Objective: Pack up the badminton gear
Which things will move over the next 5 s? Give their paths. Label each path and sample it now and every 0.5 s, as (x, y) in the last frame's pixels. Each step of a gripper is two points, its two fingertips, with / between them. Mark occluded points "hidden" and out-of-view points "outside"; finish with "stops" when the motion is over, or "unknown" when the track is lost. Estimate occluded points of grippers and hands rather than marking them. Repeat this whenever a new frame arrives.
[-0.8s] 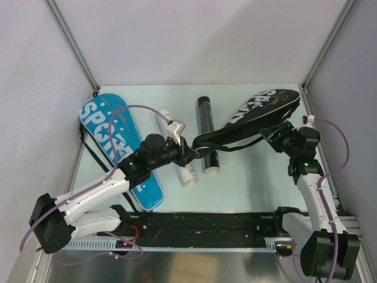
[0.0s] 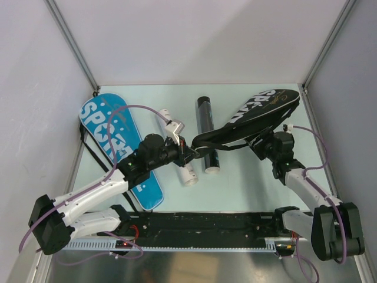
black racket bag: (254, 118) (253, 118) (251, 120) (250, 121) (246, 118) (239, 115) (236, 115) stops
robot's left gripper: (198, 153)/(198, 153) (197, 152)/(197, 152) (196, 155)/(196, 155) (199, 156)/(199, 156) (196, 147)/(196, 147) (191, 142)/(191, 142) (188, 141)/(188, 141) (185, 139)/(185, 139) stops
robot's right gripper: (245, 137)/(251, 145) (257, 136)/(257, 136) (267, 103)/(267, 103) (250, 89)/(252, 90) (270, 96)/(280, 100) (298, 96)/(308, 97) (297, 101)/(305, 101) (290, 101)/(296, 101) (289, 97)/(294, 97) (290, 97)/(293, 96) (291, 98)/(291, 98)

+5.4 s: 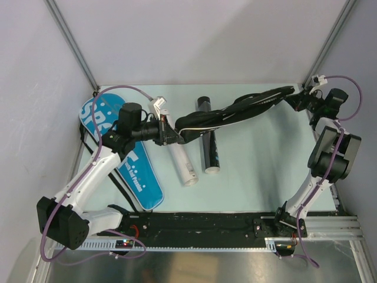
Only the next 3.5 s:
black racket bag: (234, 114) (239, 113) (246, 112) (253, 111) (258, 114) (262, 120) (262, 127) (262, 130)
robot's left gripper: (183, 139)/(183, 139) (191, 140)/(191, 140) (203, 143)/(203, 143) (207, 146)/(207, 146) (211, 150)/(211, 150) (223, 161)/(226, 163) (213, 138)/(231, 149) (160, 121)/(182, 129)
robot's right gripper: (285, 97)/(285, 97) (263, 106)/(263, 106) (231, 126)/(231, 126) (209, 144)/(209, 144) (212, 149)/(212, 149) (230, 159)/(248, 152) (256, 156)/(277, 156) (267, 153)/(288, 154)

